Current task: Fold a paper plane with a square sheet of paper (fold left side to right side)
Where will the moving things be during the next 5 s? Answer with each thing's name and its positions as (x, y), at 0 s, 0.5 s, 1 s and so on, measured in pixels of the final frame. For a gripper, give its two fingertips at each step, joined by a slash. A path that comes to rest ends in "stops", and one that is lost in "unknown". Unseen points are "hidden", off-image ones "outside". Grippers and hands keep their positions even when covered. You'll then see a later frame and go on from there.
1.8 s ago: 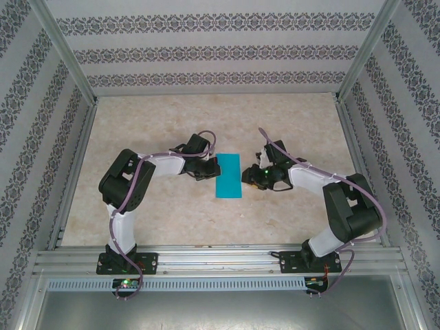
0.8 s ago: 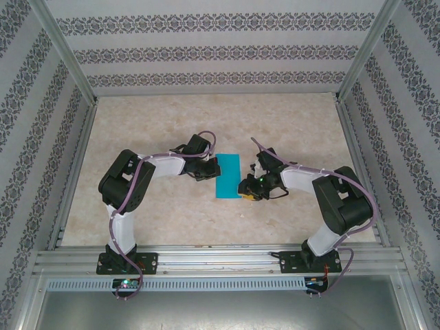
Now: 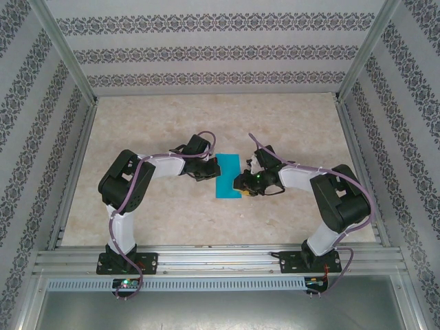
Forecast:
robot's left gripper: (219, 175)/(219, 175) (219, 175)/(219, 175) (219, 175)/(219, 175) (215, 175)/(218, 174) (226, 187)/(238, 194) (233, 190)/(246, 203) (235, 190)/(241, 197) (236, 194)/(237, 195) (232, 192)/(232, 192) (229, 190)/(229, 190) (228, 192)/(228, 192)
robot's right gripper: (234, 188)/(238, 191) (233, 178)/(238, 181) (235, 175)/(239, 177) (237, 177)/(237, 177) (239, 178)/(239, 178) (239, 177)/(239, 177) (239, 177)/(239, 177) (239, 177)/(239, 177) (241, 168)/(245, 171) (249, 186)/(249, 186) (241, 200)/(241, 200)

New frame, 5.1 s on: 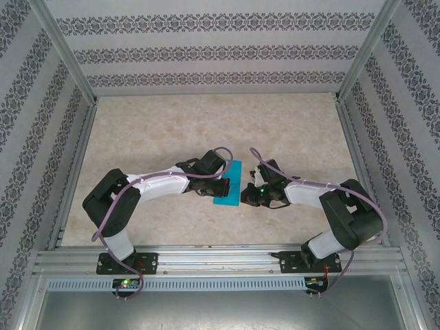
robot's left gripper: (227, 193)/(227, 193) (228, 192)/(228, 192) (228, 192)/(228, 192) (224, 188)/(224, 188) (221, 189)/(221, 189) stops
robot's right gripper: (241, 201)/(241, 201) (239, 200)/(239, 200) (235, 201)/(235, 201) (237, 201)/(237, 201) (237, 200)/(237, 200) (237, 200)/(237, 200) (238, 200)/(238, 200) (238, 200)/(238, 200) (239, 194)/(239, 194) (227, 186)/(227, 186) (225, 183)/(225, 183)

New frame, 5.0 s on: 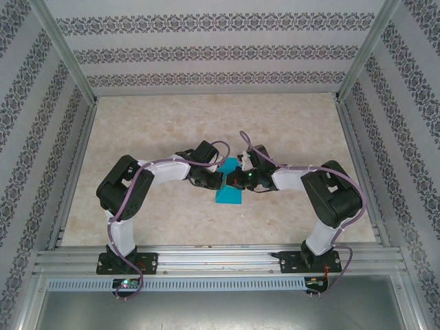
robot's left gripper: (219, 187)/(219, 187) (219, 187)/(219, 187) (218, 186)/(220, 186) (215, 181)/(216, 181) (221, 197)/(221, 197) stops

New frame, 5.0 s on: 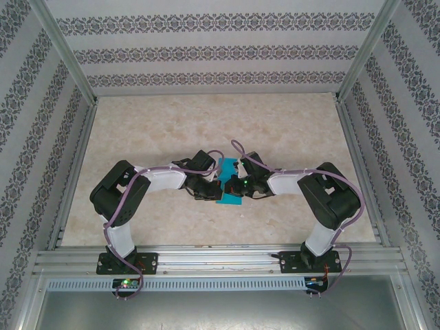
robot's left gripper: (220, 200)/(220, 200) (221, 199)/(221, 199) (222, 199)/(222, 199) (222, 199)/(222, 199) (222, 199)/(222, 199) (224, 195)/(224, 195) (227, 191)/(227, 191) (228, 193)/(228, 193) (225, 198)/(225, 198) (222, 203)/(222, 203) (216, 198)/(218, 198)
robot's right gripper: (225, 191)/(225, 191) (229, 189)/(229, 189) (239, 182)/(239, 182) (249, 176)/(249, 176) (235, 179)/(235, 179) (236, 182)/(236, 182) (236, 182)/(236, 182) (236, 182)/(236, 182) (237, 182)/(237, 182) (237, 182)/(237, 182) (236, 177)/(240, 179)

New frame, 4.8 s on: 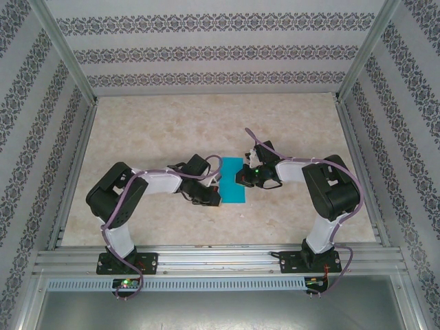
turquoise folded paper: (232, 179) (232, 179) (232, 179) (232, 179) (232, 178) (232, 176) (231, 157) (230, 135) (221, 140) (213, 145) (204, 153)
robot's left gripper: (220, 205)/(220, 205) (209, 185)/(214, 184) (221, 178)/(225, 177) (223, 180)/(223, 180) (222, 173)/(222, 173) (218, 174)/(223, 173) (198, 152)/(210, 152) (213, 152)/(220, 154) (220, 147)/(221, 147) (216, 147)/(216, 147) (199, 164)/(199, 164)
robot's right gripper: (236, 182)/(236, 182) (245, 168)/(255, 172) (253, 178)/(263, 184) (250, 176)/(258, 181) (236, 174)/(244, 178) (234, 175)/(234, 175) (241, 149)/(241, 149) (235, 137)/(235, 137) (233, 138)/(233, 138) (244, 140)/(246, 138) (276, 155)/(295, 160)

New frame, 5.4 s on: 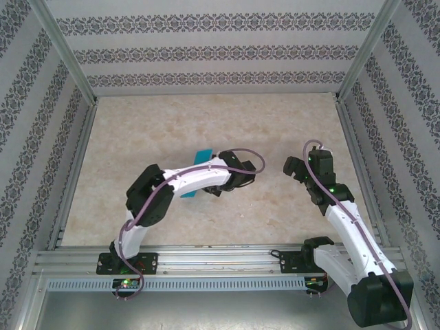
turquoise folded paper: (197, 173) (209, 185) (211, 186) (211, 186) (211, 186) (210, 187) (216, 185) stops
robot's left gripper: (198, 182)/(198, 182) (214, 190)/(220, 192) (225, 186)/(245, 187) (198, 159)/(218, 155) (192, 166)/(204, 161) (191, 169)/(201, 164) (193, 177)/(202, 172) (199, 192)/(207, 187) (202, 193)/(208, 190) (208, 188)/(213, 186) (205, 187)/(212, 184)
robot's right gripper: (292, 162)/(315, 172) (292, 166)/(315, 176) (283, 171)/(304, 180) (262, 170)/(277, 177) (225, 182)/(226, 183) (221, 182)/(221, 182) (226, 183)/(226, 183) stops

